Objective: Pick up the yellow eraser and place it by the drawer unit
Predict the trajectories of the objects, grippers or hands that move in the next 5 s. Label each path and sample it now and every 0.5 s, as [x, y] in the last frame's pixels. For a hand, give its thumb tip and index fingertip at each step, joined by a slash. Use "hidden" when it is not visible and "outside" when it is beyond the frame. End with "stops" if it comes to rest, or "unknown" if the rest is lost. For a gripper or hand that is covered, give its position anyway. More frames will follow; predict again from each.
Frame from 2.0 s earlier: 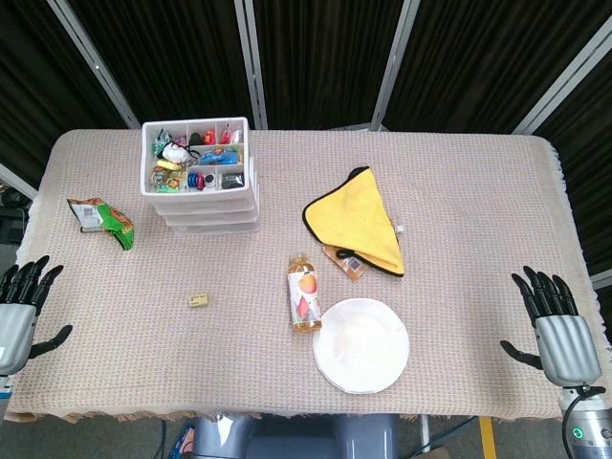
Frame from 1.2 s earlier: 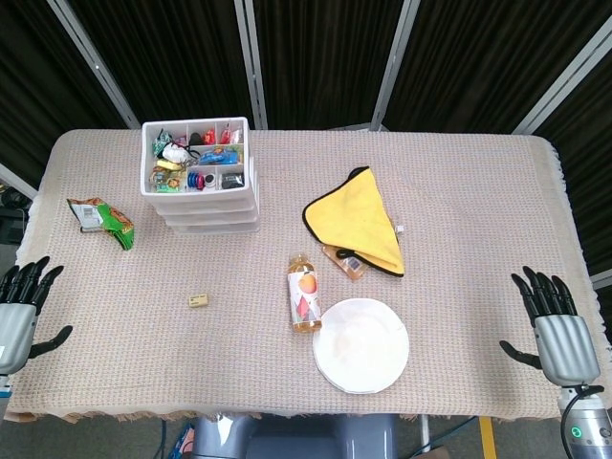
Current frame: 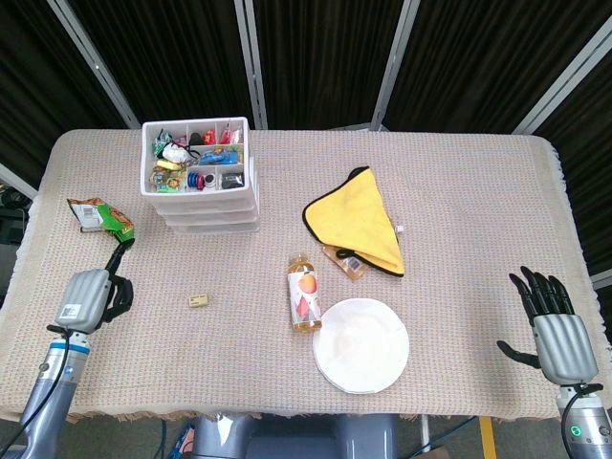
clear plastic drawer: [214, 215] [214, 215] [214, 215] [214, 215] [214, 215] [214, 215] [217, 217] [220, 222] [222, 232] stops
left robot hand: [125, 288]/[133, 240] [176, 280]/[181, 245] [201, 267]/[205, 238] [210, 262]/[213, 236] [216, 257]/[216, 233] [222, 252]/[222, 231] [230, 249]/[233, 230] [232, 253]/[237, 234] [233, 265]/[239, 245] [234, 281]/[250, 267] [229, 276]/[245, 260]
right robot hand: [498, 342]/[510, 274] [504, 344]/[516, 276] [508, 346]/[523, 277] stops

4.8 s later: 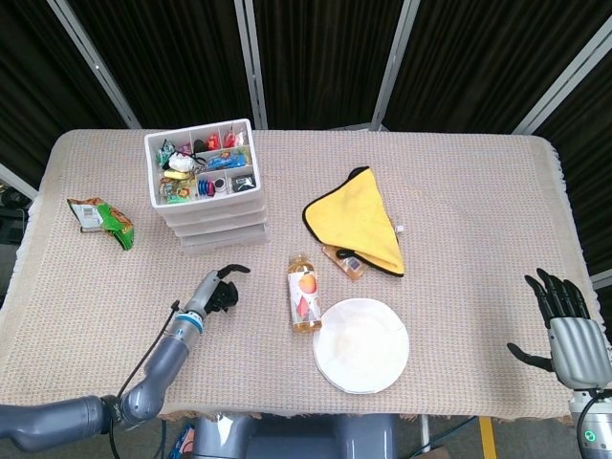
clear plastic drawer: [223, 232] [223, 232] [222, 230] [222, 229] [222, 229] [222, 231] [224, 238] [225, 250] stops
left robot hand: [233, 286]/[250, 271] [223, 262]/[238, 243] [214, 258]/[225, 240] [206, 255]/[215, 238] [205, 254]/[213, 236] [202, 256]/[210, 241] [203, 265]/[212, 253] [203, 279]/[214, 267] [205, 284]/[217, 269] [208, 299]/[219, 271] [200, 311]/[208, 283]

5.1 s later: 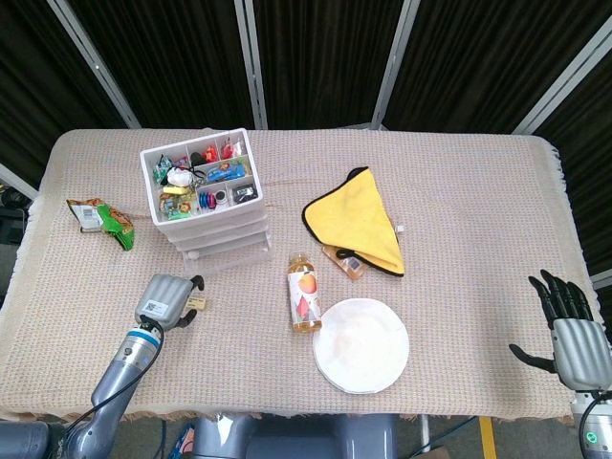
yellow eraser: [197, 303] [197, 303] [197, 303] [197, 305] [202, 305] [218, 285] [217, 260] [220, 261] [218, 262] [219, 255] [220, 252]
left robot hand: [194, 312]/[202, 288] [188, 313]/[195, 291] [188, 314]/[195, 292] [192, 312]/[198, 296] [198, 312]/[204, 297] [213, 292]/[220, 277] [214, 268]/[220, 252] [217, 268]/[223, 253] [210, 271]/[216, 252] [211, 274]/[219, 255] [216, 289]/[228, 276]

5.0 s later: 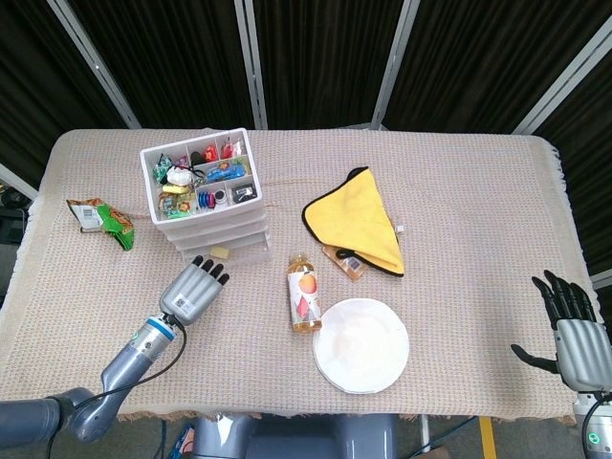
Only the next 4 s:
clear plastic drawer: [226, 250] [226, 250] [226, 250] [225, 248] [223, 243] [220, 232] stops
left robot hand: [216, 289]/[228, 276] [232, 297]/[240, 280] [230, 299]/[238, 283] [231, 298]/[238, 282] [226, 293]/[232, 276] [214, 279]/[218, 262] [202, 273]/[205, 256] [197, 272]/[200, 254] [207, 276]/[211, 255]

